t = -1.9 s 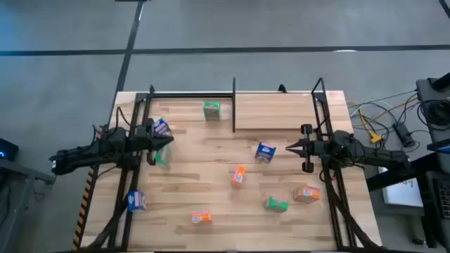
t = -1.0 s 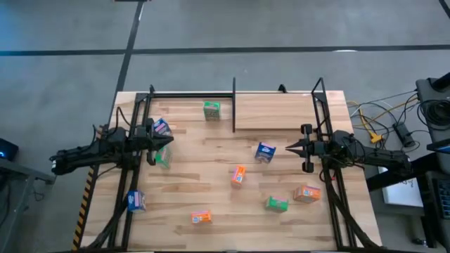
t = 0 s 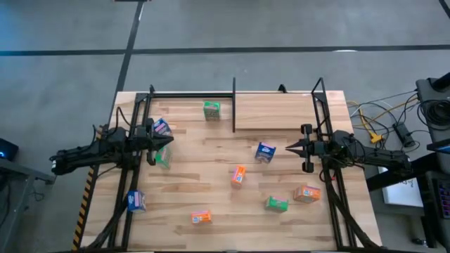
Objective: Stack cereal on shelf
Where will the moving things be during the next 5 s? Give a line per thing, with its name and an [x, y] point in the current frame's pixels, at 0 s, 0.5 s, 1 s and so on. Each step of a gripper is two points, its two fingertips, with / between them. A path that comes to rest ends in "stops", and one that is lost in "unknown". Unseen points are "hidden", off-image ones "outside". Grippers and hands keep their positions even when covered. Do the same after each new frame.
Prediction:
robot's left gripper: [174, 139]/[174, 139] [174, 139]/[174, 139] [170, 133]/[170, 133] [163, 125]/[163, 125] [170, 124]/[170, 124] [178, 129]/[178, 129] [178, 134]/[178, 134] stops
robot's right gripper: [283, 151]/[283, 150] [283, 151]/[283, 150] [285, 148]/[285, 148] [287, 132]/[287, 131] [277, 126]/[277, 126] [265, 126]/[265, 125] [257, 125]/[257, 125] [262, 128]/[262, 128] [271, 143]/[271, 142] [267, 150]/[267, 148] [264, 147]/[267, 136]

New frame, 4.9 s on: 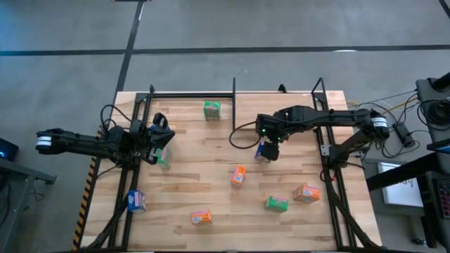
blue cereal box: [265, 153] hidden hidden hidden [265, 151] [263, 149] [261, 148] [256, 133] [251, 115] [245, 96] [243, 96]
robot's right gripper: [266, 147]/[269, 137] [264, 159]/[264, 145] [262, 157]/[264, 144] [263, 155]/[267, 143] [263, 154]/[266, 144] [263, 154]/[265, 146] [261, 151]/[263, 143] [259, 121]/[260, 114] [253, 100]/[254, 94] [245, 94]/[245, 88] [242, 94]/[243, 86]

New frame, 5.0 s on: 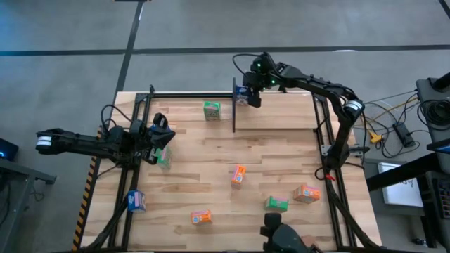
robot's left gripper: [176, 133]/[176, 133] [176, 133]/[176, 133] [176, 133]/[176, 133] [177, 133]/[177, 133] [176, 133]/[176, 133] [177, 133]/[177, 133] [189, 130]/[189, 130] [209, 136]/[209, 136] [190, 137]/[190, 137] [171, 156]/[172, 156] [157, 153]/[168, 156]
robot's right gripper: [242, 94]/[243, 86] [245, 90]/[246, 81] [250, 103]/[251, 98] [246, 104]/[246, 104] [247, 99]/[247, 99] [251, 100]/[251, 100] [257, 114]/[257, 114] [265, 124]/[265, 124] stops

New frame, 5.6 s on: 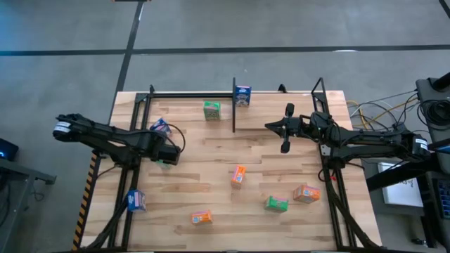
green cereal box: [163, 157] [165, 157] [194, 143] [239, 135] [257, 116] [254, 116] hidden hidden [242, 119] stops
robot's left gripper: [157, 154]/[167, 157] [160, 155]/[167, 157] [188, 141]/[193, 146] [229, 132]/[232, 140] [248, 115]/[251, 122] [252, 112]/[256, 119] [252, 109]/[256, 117] [246, 122]/[249, 132] [231, 137]/[234, 146] [218, 137]/[221, 145] [208, 133]/[211, 141]
robot's right gripper: [264, 125]/[264, 125] [265, 125]/[265, 125] [272, 137]/[272, 137] [288, 145]/[288, 145] [289, 146]/[289, 146] [289, 146]/[289, 146] [289, 146]/[289, 145] [284, 133]/[284, 133] [268, 131]/[268, 131] [255, 127]/[255, 127] [244, 117]/[244, 117]

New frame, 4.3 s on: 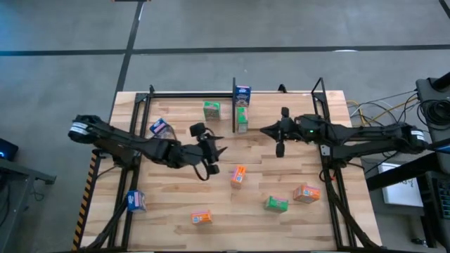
robot's left gripper: [224, 138]/[227, 146] [210, 134]/[213, 142] stops
robot's right gripper: [259, 130]/[259, 130] [250, 120]/[250, 120] [240, 111]/[240, 111] [244, 107]/[244, 107] [248, 108]/[248, 108] [252, 110]/[252, 110] [248, 116]/[248, 111] [249, 119]/[246, 106] [247, 121]/[243, 108] [245, 121]/[241, 109] [252, 121]/[250, 110]

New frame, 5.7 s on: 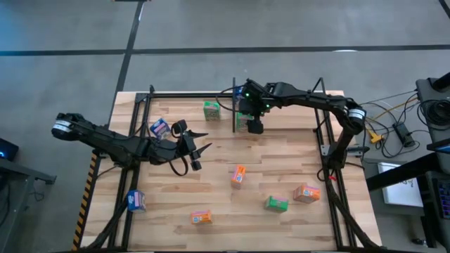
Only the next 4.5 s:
green cereal box: [243, 121] [245, 120] [251, 115] [258, 106] [266, 98] [267, 96] stops
robot's right gripper: [246, 124]/[246, 112] [246, 122]/[246, 115] [265, 109]/[265, 102] [271, 96]/[271, 91] [270, 96]/[271, 89] [272, 95]/[274, 86] [272, 103]/[274, 98] [275, 102]/[275, 102] [274, 97]/[274, 97] [270, 108]/[270, 108]

